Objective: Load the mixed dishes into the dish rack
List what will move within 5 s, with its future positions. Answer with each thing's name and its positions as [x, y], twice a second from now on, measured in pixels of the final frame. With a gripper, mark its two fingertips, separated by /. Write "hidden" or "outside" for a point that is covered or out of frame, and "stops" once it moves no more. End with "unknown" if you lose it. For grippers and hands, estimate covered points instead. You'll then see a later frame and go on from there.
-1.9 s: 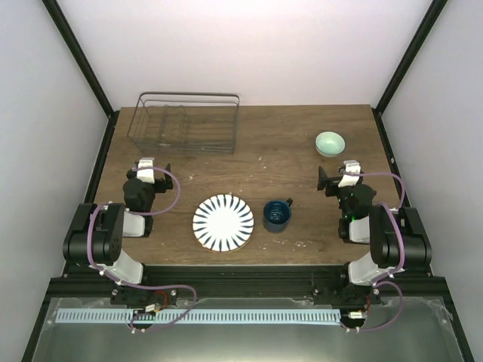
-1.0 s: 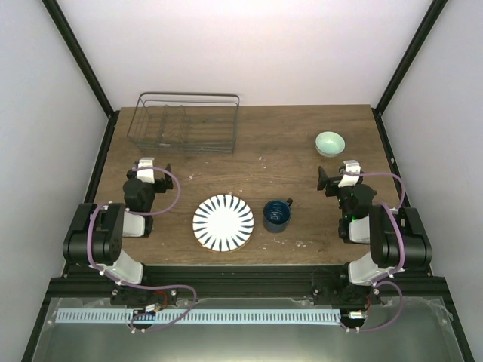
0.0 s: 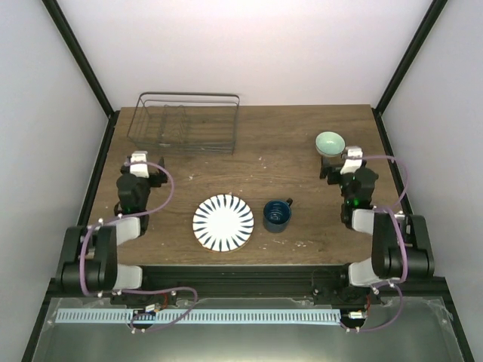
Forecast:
wire dish rack: [185, 125] [185, 125] [185, 125] [185, 125] [185, 125] [185, 125] [193, 127] [212, 138] [223, 152] [229, 155] [231, 154]
robot's left gripper: [137, 157]/[162, 156] [135, 141]/[161, 138] [144, 114]/[172, 111] [151, 121]/[176, 119] [152, 125]/[176, 122] [157, 136]/[180, 135] [166, 145]/[189, 145] [184, 155]/[207, 156] [194, 173]/[219, 173] [200, 177]/[225, 176] [201, 174]/[226, 175]
robot's right gripper: [322, 156]/[349, 154] [319, 142]/[348, 146] [315, 164]/[346, 168] [317, 169]/[349, 173] [318, 170]/[349, 175] stops

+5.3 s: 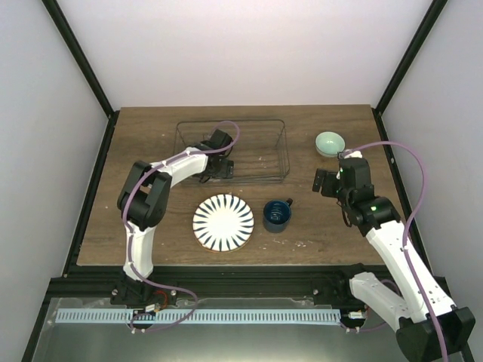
dark blue mug: [277, 216] [277, 216] [277, 216] [277, 216] [277, 216] [277, 216] [277, 216] [277, 216] [273, 213] [268, 211] [260, 215]
robot's left gripper: [201, 170]/[226, 172] [197, 168]/[222, 170] [190, 142]/[219, 143] [171, 197]/[200, 199] [173, 219]/[202, 220] [196, 188]/[226, 191] [204, 176]/[233, 182] [204, 178]/[233, 184] [203, 181]/[232, 186] [203, 188]/[230, 195] [214, 183]/[237, 192]
robot's right gripper: [317, 172]/[348, 177] [316, 172]/[347, 176] [316, 172]/[346, 176] [308, 176]/[335, 177] [306, 176]/[333, 178] [301, 188]/[327, 192] [288, 203]/[311, 205] [283, 211]/[299, 212] [285, 216]/[288, 216] [275, 210]/[278, 209] [262, 208]/[264, 206]

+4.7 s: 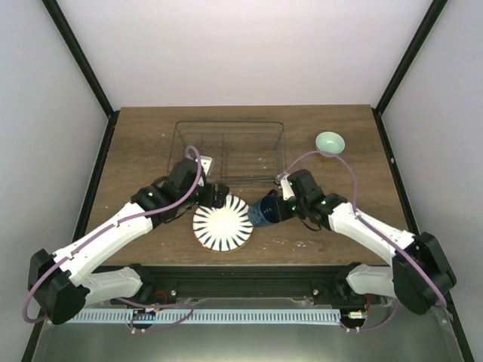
dark blue mug: [266, 210] [255, 219] [256, 226] [256, 224] [254, 225] [253, 224] [251, 224] [254, 218] [256, 213] [267, 190] [280, 197]
robot's left gripper: [202, 183]/[228, 190] [222, 184]/[242, 196] [225, 193]/[237, 200] [229, 195]/[237, 203] [233, 197]/[238, 203] [238, 201]/[241, 205] [244, 206]/[246, 210] [244, 206]/[247, 210] [237, 198]/[249, 206] [231, 196]/[245, 203] [230, 197]/[246, 204]
robot's right gripper: [271, 206]/[273, 206] [256, 212]/[257, 210] [253, 217]/[253, 214] [255, 214]/[255, 211] [251, 216]/[251, 213] [249, 214]/[250, 211] [248, 215]/[249, 212] [250, 212]/[250, 210] [256, 207]/[257, 204] [274, 183]/[276, 182] [291, 200]/[294, 200]

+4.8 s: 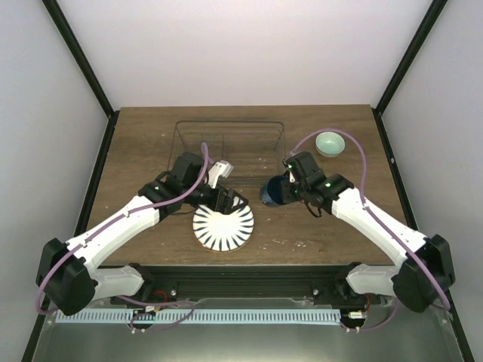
dark blue mug: [277, 191] [287, 210] [288, 213] [288, 215] [288, 215] [288, 215] [288, 215] [289, 219] [278, 217] [239, 201] [219, 193]
robot's left gripper: [232, 195]/[247, 203] [229, 198]/[246, 206] [229, 200]/[246, 207] [231, 202]/[247, 209] [250, 208]/[267, 216] [260, 203]/[279, 210] [265, 205]/[285, 211] [271, 212]/[280, 215] [268, 218]/[269, 218] [225, 187]/[226, 187] [202, 187]/[203, 187]
robot's right gripper: [285, 188]/[288, 187] [296, 209]/[298, 208] [296, 209]/[299, 209] [293, 214]/[303, 214] [298, 193]/[314, 194] [315, 182]/[332, 184] [321, 178]/[339, 182] [323, 181]/[341, 185] [312, 184]/[329, 186] [294, 190]/[309, 191] [267, 184]/[277, 185]

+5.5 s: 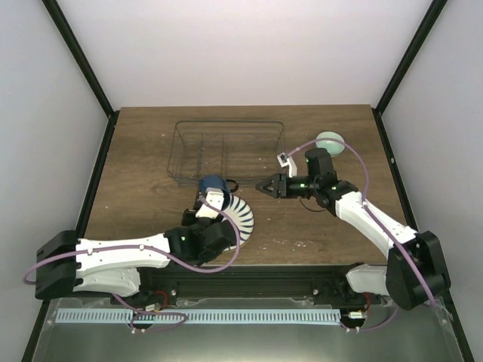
dark blue mug: [216, 191] [237, 192] [249, 190] [256, 186] [258, 185] [259, 183] [260, 181] [264, 177] [267, 172] [254, 152] [251, 145]
robot's left gripper: [201, 192]/[202, 192] [234, 187]/[235, 187] [232, 181]/[232, 181] [246, 182]/[246, 183] [248, 182]/[249, 183] [249, 181]/[250, 181] [247, 177]/[255, 182] [229, 174]/[251, 183] [250, 167]/[271, 183] [234, 158]/[254, 177] [216, 165]/[234, 176]
robot's right gripper: [257, 186]/[264, 187] [262, 177]/[269, 178] [274, 182]/[279, 185] [272, 180]/[275, 183] [272, 183]/[274, 185] [273, 184]/[274, 185] [273, 184]/[274, 185] [276, 172]/[278, 173] [282, 171]/[284, 172] [273, 148]/[275, 148] [260, 141]/[263, 140]

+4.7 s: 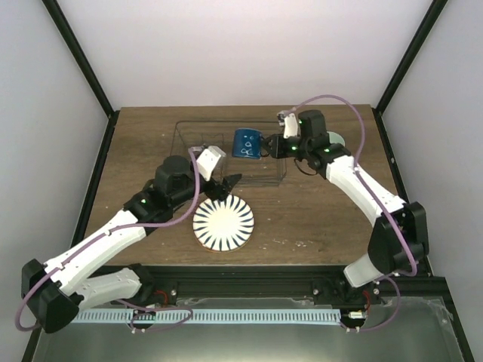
dark blue mug: [248, 144] [252, 146] [256, 147] [261, 148] stops
robot's left gripper: [223, 159]/[241, 175] [213, 167]/[231, 178] [208, 169]/[227, 179] [208, 170]/[227, 180] [208, 171]/[227, 180] [209, 171]/[228, 181] [218, 164]/[237, 173] [227, 163]/[244, 170] [219, 166]/[237, 173] [218, 169]/[236, 176] [218, 171]/[236, 177]
robot's right gripper: [262, 143]/[265, 142] [261, 143]/[264, 143] [264, 147]/[267, 146] [271, 147]/[274, 146] [266, 147]/[276, 146] [265, 152]/[278, 152] [278, 153]/[292, 155] [320, 145]/[332, 147] [315, 132]/[325, 132] [312, 144]/[322, 144] [319, 147]/[321, 147]

